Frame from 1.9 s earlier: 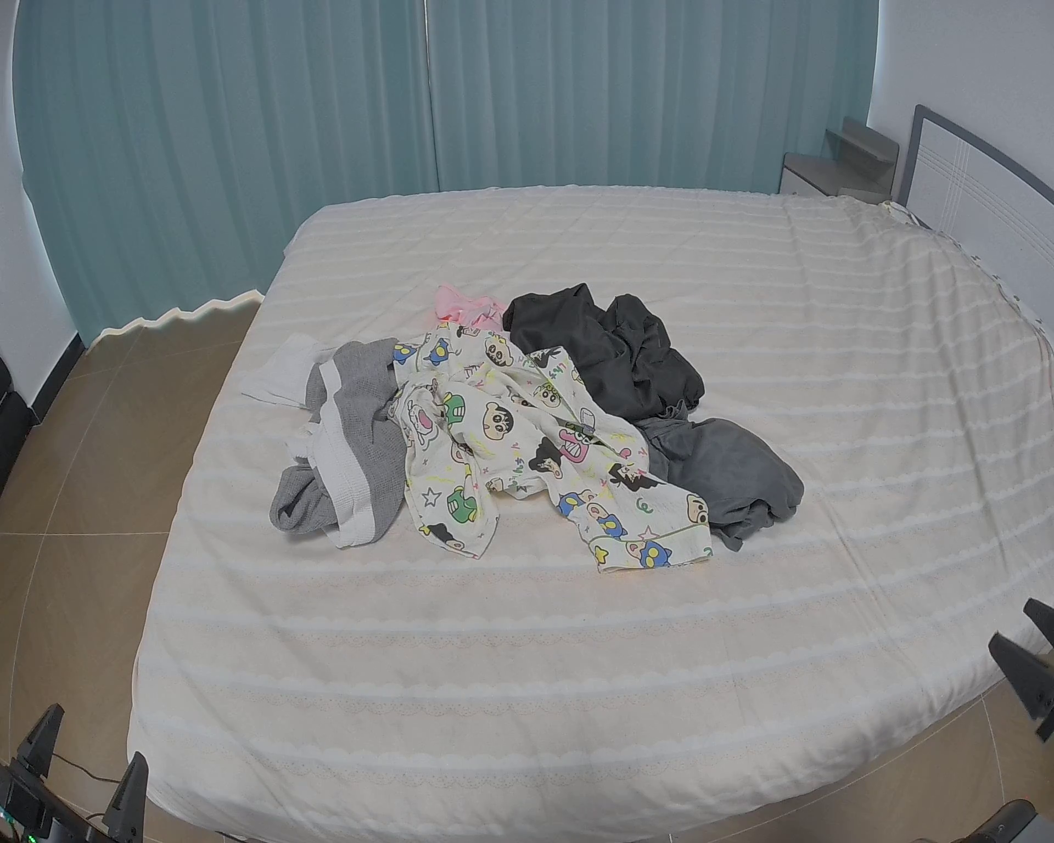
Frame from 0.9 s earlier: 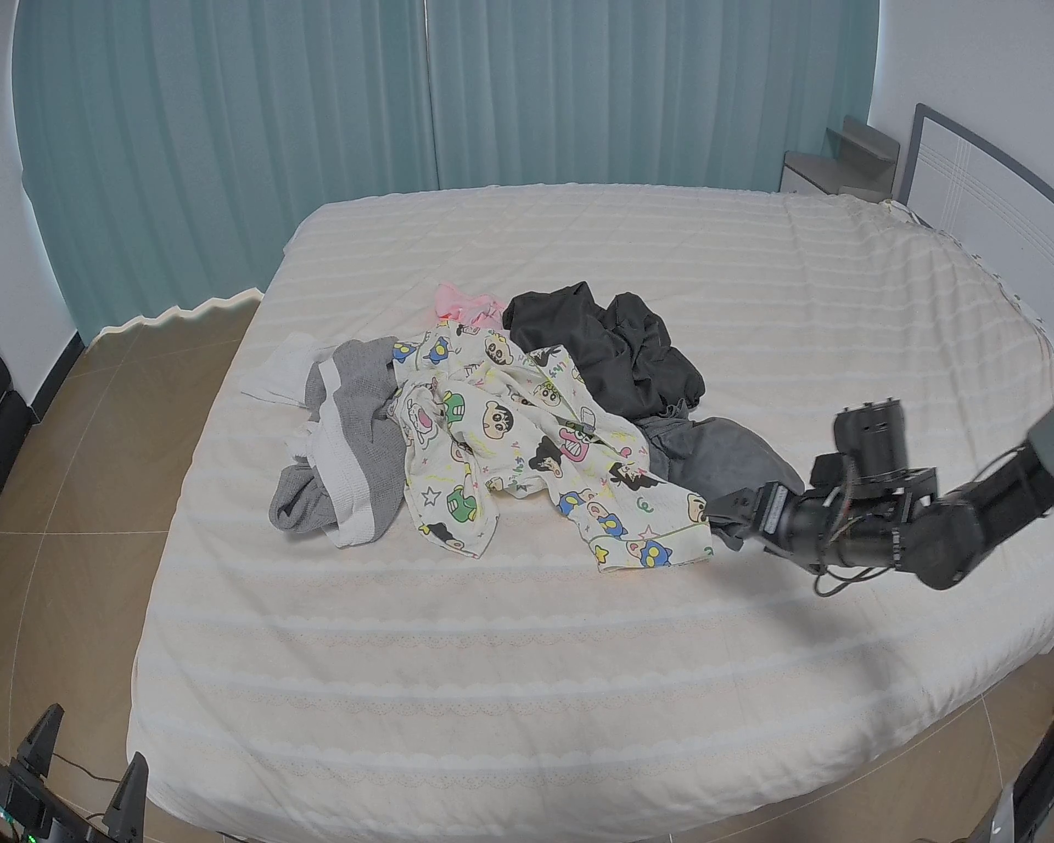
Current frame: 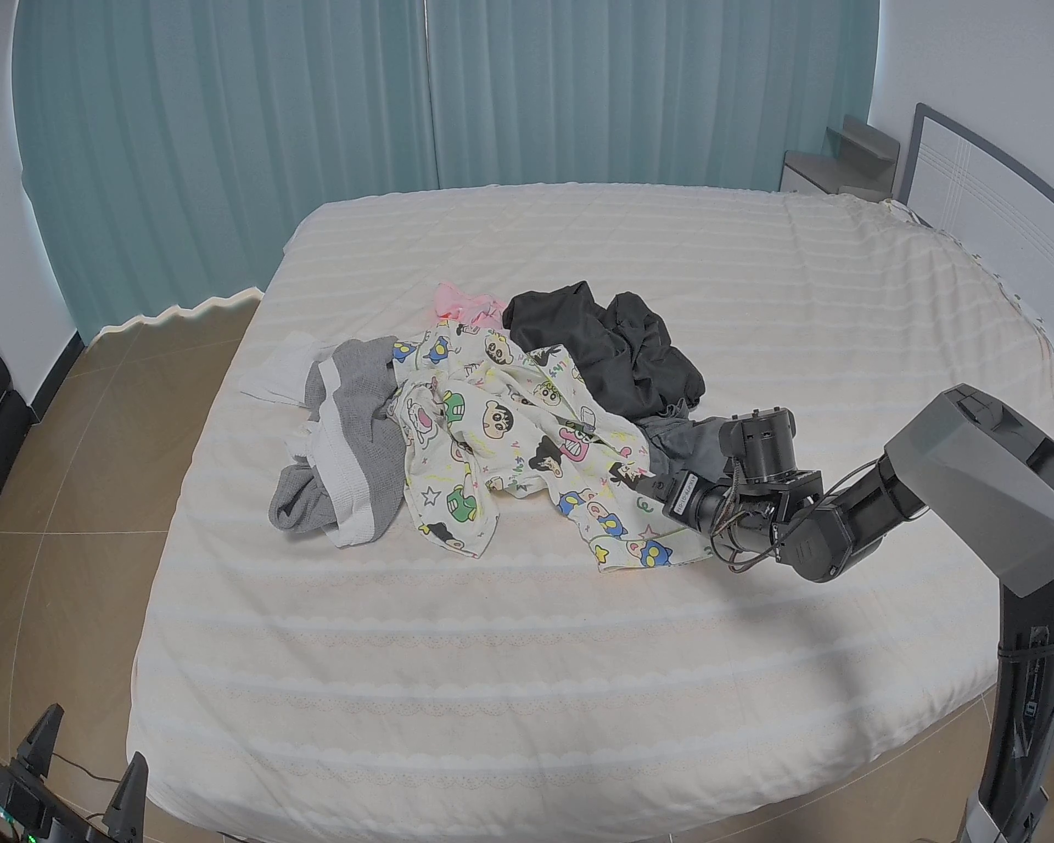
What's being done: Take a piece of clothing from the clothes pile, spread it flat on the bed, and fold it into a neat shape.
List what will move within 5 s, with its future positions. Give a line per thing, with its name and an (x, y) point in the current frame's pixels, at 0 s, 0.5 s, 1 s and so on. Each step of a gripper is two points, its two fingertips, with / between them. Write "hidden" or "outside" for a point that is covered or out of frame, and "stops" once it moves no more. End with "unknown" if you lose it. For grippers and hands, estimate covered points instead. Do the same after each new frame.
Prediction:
cartoon-print pajama shirt: (530, 445) (530, 445) (533, 445) (547, 445) (575, 439) (623, 411) (625, 383) (628, 354) (638, 339) (656, 343) (654, 344)
robot's left gripper: (58, 712)/(134, 759) (59, 712)/(134, 759) (58, 712)/(135, 759) (57, 711)/(134, 759) (7, 650)/(79, 750) (147, 571)/(210, 693) (427, 572)/(527, 669) (460, 546)/(584, 577) (410, 564)/(523, 589) (398, 584)/(508, 612) (453, 578)/(563, 597)
robot's right gripper: (640, 480)/(700, 513) (625, 488)/(678, 516) (658, 506)/(660, 508) (681, 448)/(684, 450) (714, 266)/(716, 269) (692, 58)/(694, 64) outside outside outside outside outside

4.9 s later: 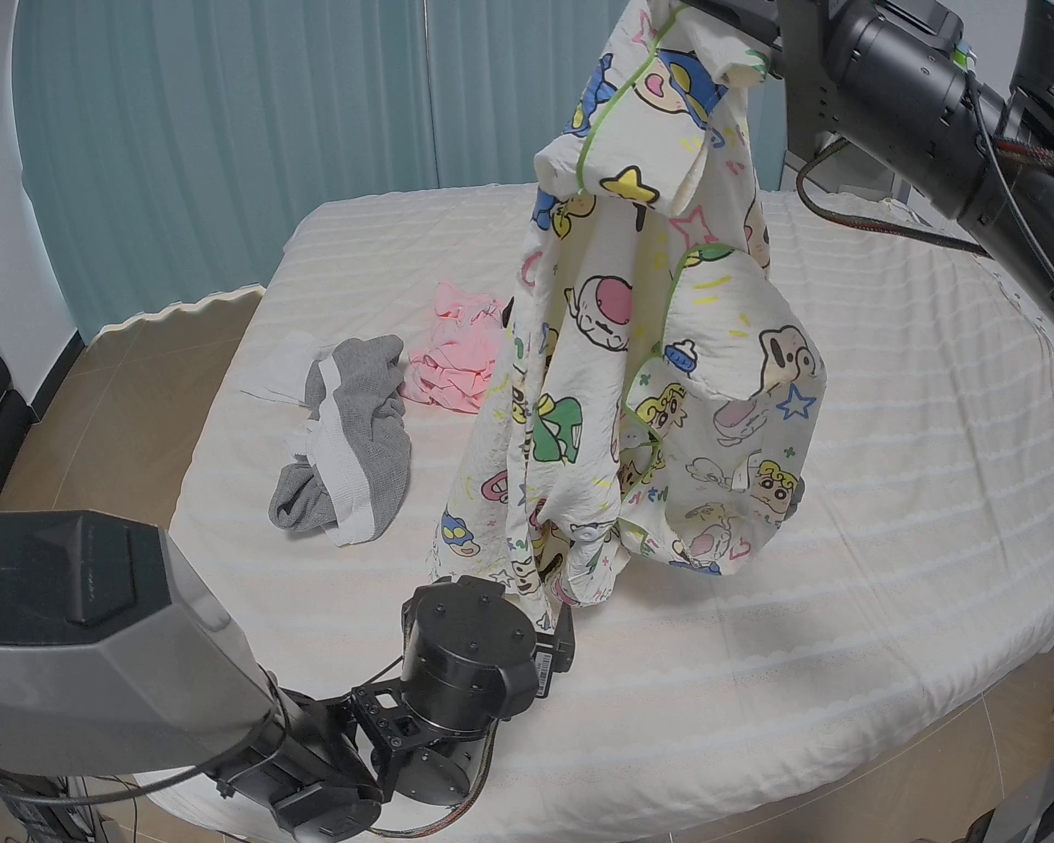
cartoon-print pajama shirt: (654, 344) (657, 342) (659, 339) (672, 365) (682, 417) (609, 393) (571, 332) (554, 333) (551, 361) (555, 355) (558, 365)
robot's left gripper: (446, 579)/(556, 601) (442, 579)/(546, 596) (457, 568)/(552, 581) (485, 575)/(489, 575) (392, 479)/(397, 478) (242, 182)/(248, 180) (122, 29)/(126, 25) (123, 178)/(128, 175) (113, 199)/(117, 196) stops
robot's right gripper: outside outside outside outside/(719, 1) (828, 138)/(830, 142) (934, 150)/(934, 154) (1009, 33)/(1009, 37) (979, 121)/(979, 125) (986, 130)/(985, 134) (1010, 112)/(1010, 116) (1017, 111)/(1016, 115)

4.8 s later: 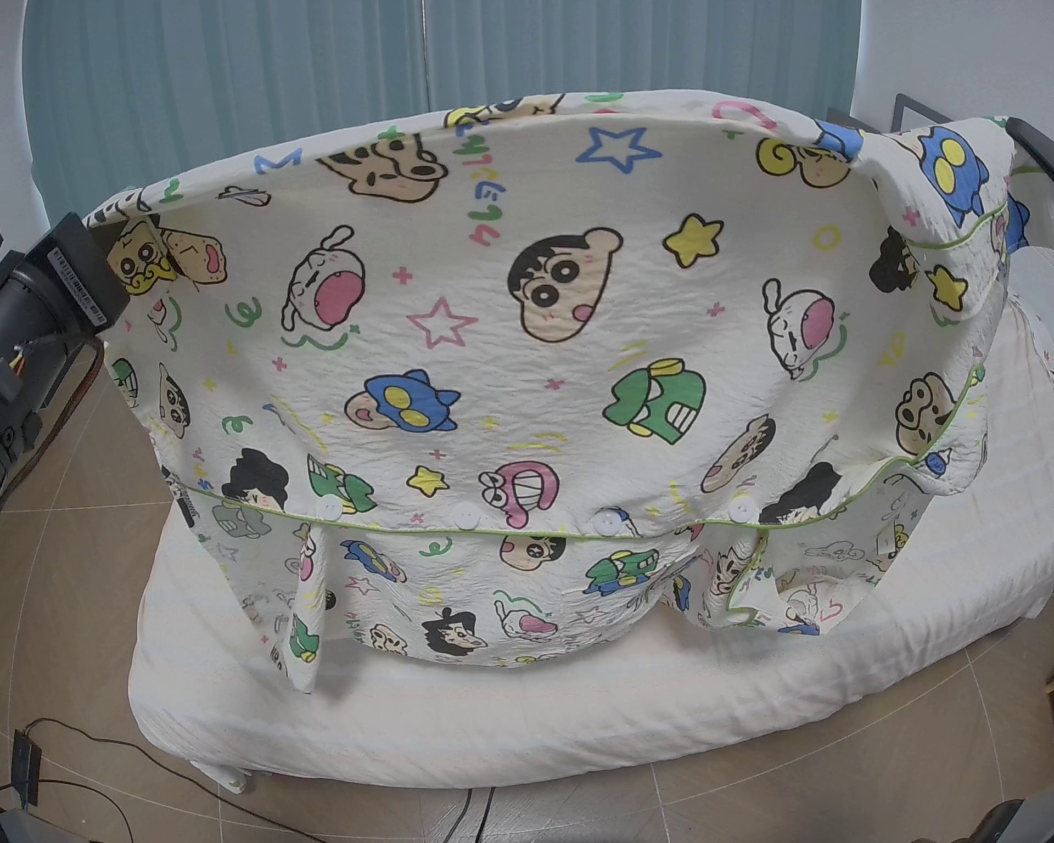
cartoon-print pajama shirt: (557, 366) (560, 364) (564, 363) (567, 370) (569, 372) (572, 366) (575, 361) (576, 354) (574, 340) (564, 355) (581, 402)
robot's left gripper: (111, 197)/(115, 194) (113, 200)/(117, 197) (114, 204)/(117, 201) (119, 223)/(123, 220) (118, 226)/(122, 224) (114, 224)/(118, 222) (105, 221)/(109, 218) (102, 220)/(106, 217) (97, 218)/(101, 215) (73, 239)/(77, 236) (73, 308)/(77, 306)
robot's right gripper: (1015, 110)/(1014, 114) (1018, 115)/(1017, 119) (1008, 113)/(1007, 116) (999, 116)/(999, 120) (1002, 116)/(1001, 120) (1009, 112)/(1008, 116) (1012, 108)/(1012, 112) (1015, 101)/(1015, 105) (1024, 87)/(1024, 91) (1018, 79)/(1017, 83) (1025, 100)/(1025, 103)

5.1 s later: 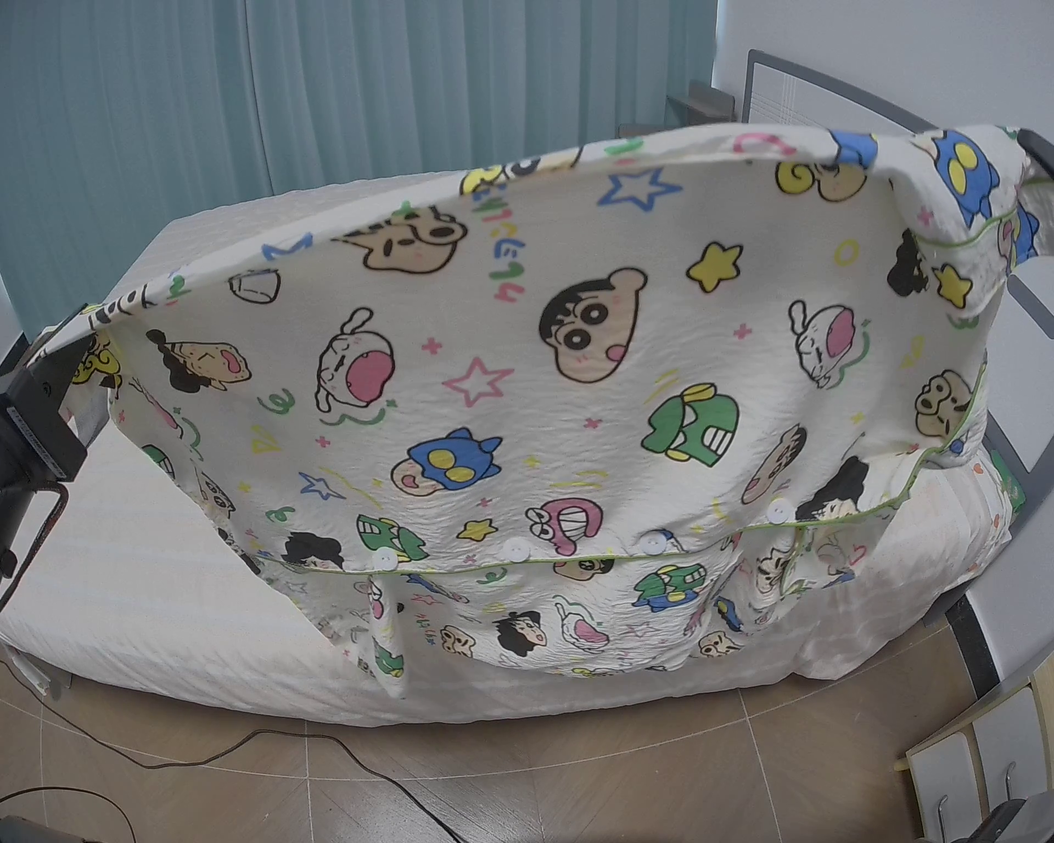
cartoon-print pajama shirt: (586, 412) (583, 471) (581, 496) (580, 527) (571, 563) (565, 585) (557, 604) stops
robot's left gripper: (72, 316)/(76, 314) (102, 372)/(106, 371) (177, 367)/(182, 366) (251, 357)/(256, 356) (316, 381)/(320, 380) (346, 407)/(350, 406) (321, 438)/(373, 421) (263, 400)/(325, 370) (241, 416)/(305, 379) (241, 479)/(302, 423) (244, 492)/(302, 432)
robot's right gripper: (1025, 123)/(1024, 126) (997, 193)/(997, 196) (941, 207)/(942, 210) (875, 228)/(876, 231) (798, 277)/(800, 279) (757, 316)/(758, 318) (724, 317)/(753, 359) (787, 335)/(808, 389) (754, 332)/(775, 393) (653, 383)/(683, 445) (646, 414)/(686, 466)

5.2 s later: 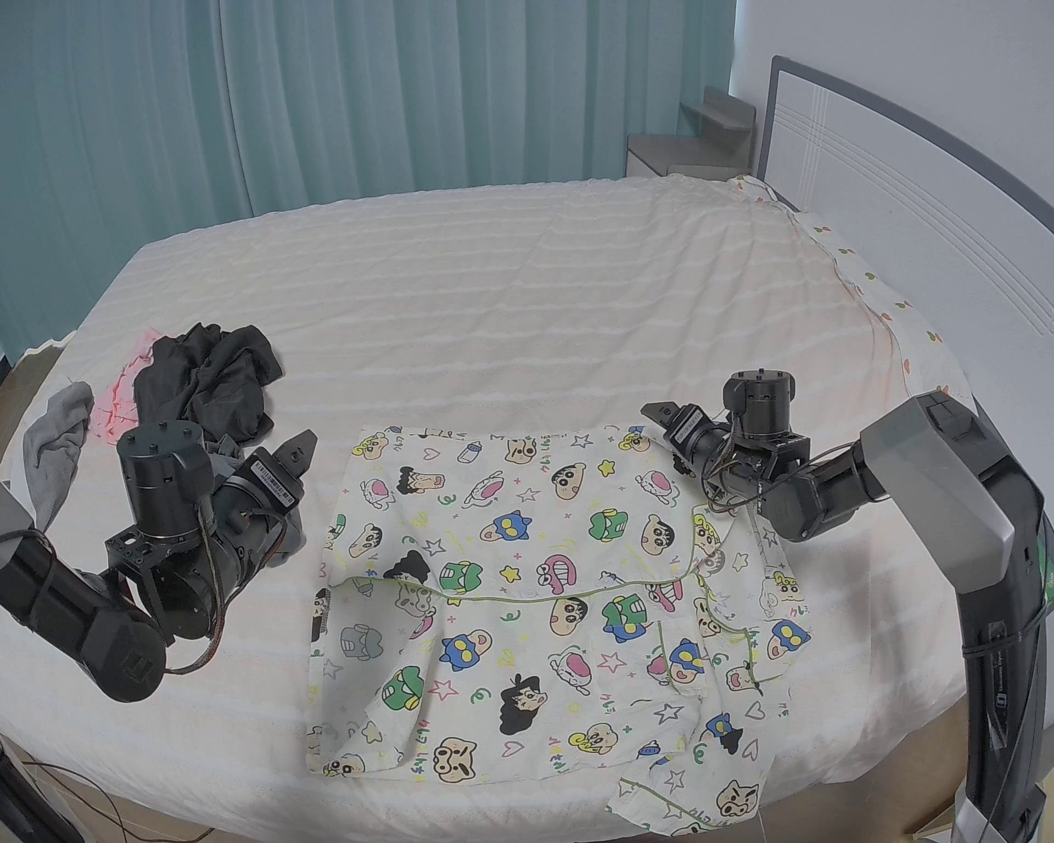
cartoon-print pajama shirt: (557, 604) (557, 604) (557, 604) (557, 604) (557, 604) (557, 604) (558, 603) (559, 603) (567, 602) (580, 600) (591, 599)
robot's left gripper: (243, 494)/(302, 434) (241, 494)/(299, 435) (241, 499)/(299, 440) (246, 500)/(306, 440) (255, 502)/(316, 442) (261, 508)/(323, 450) (261, 510)/(323, 451) (262, 510)/(324, 451) (260, 512)/(323, 455) (261, 516)/(324, 459) (284, 537)/(351, 485)
robot's right gripper: (647, 403)/(689, 451) (660, 340)/(700, 385) (686, 358)/(727, 405) (770, 487)/(803, 525) (787, 500)/(809, 535) (763, 512)/(785, 546) (758, 521)/(780, 554) (772, 533)/(773, 535) (818, 510)/(818, 511) (851, 500)/(852, 502) (870, 490)/(870, 492)

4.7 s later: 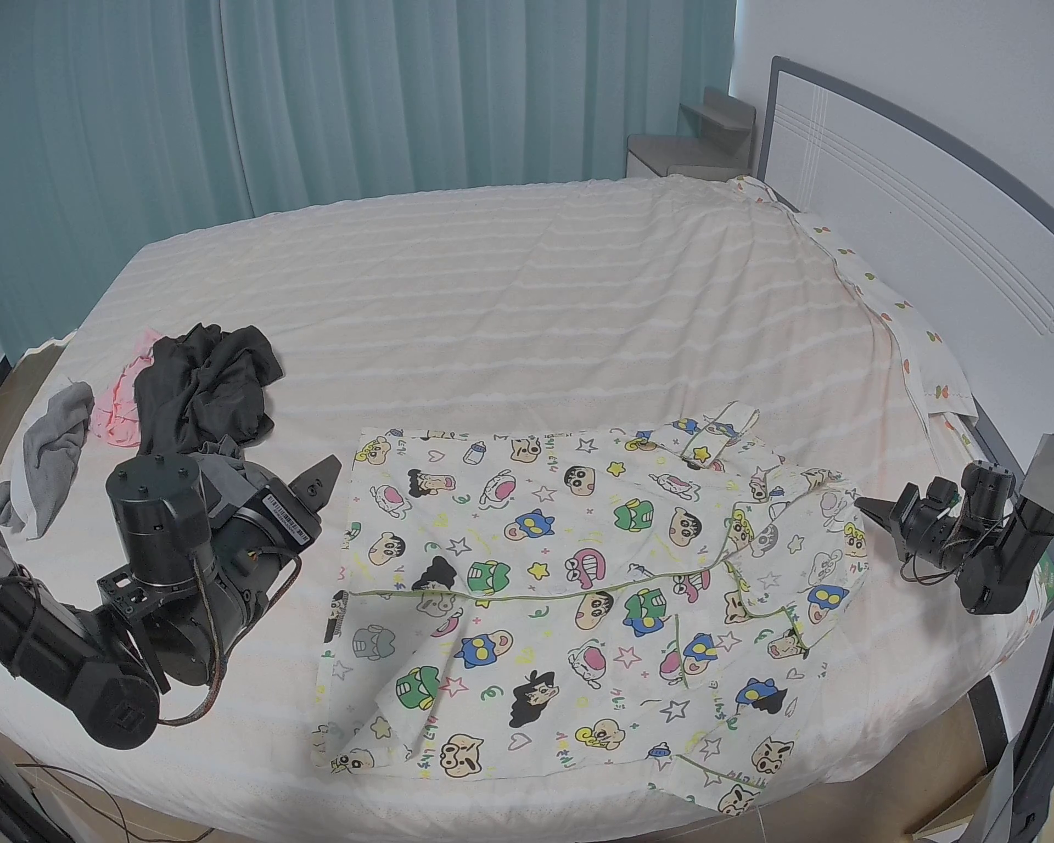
robot's left gripper: (263, 517)/(326, 460) (310, 576)/(383, 533) (348, 667)/(425, 634) (359, 694)/(434, 651) (374, 703)/(448, 658) (395, 697)/(460, 654) (413, 680)/(416, 678) (364, 625)/(367, 623) (339, 610)/(342, 608) (302, 629)/(364, 588) (306, 610)/(367, 558)
robot's right gripper: (861, 494)/(861, 496) (867, 481)/(874, 501) (862, 475)/(876, 515) (859, 477)/(874, 517) (859, 478)/(873, 518) (859, 478)/(873, 518) (858, 479)/(873, 519) (858, 480)/(872, 519) (858, 479)/(872, 519) (867, 462)/(879, 503) (861, 439)/(873, 481)

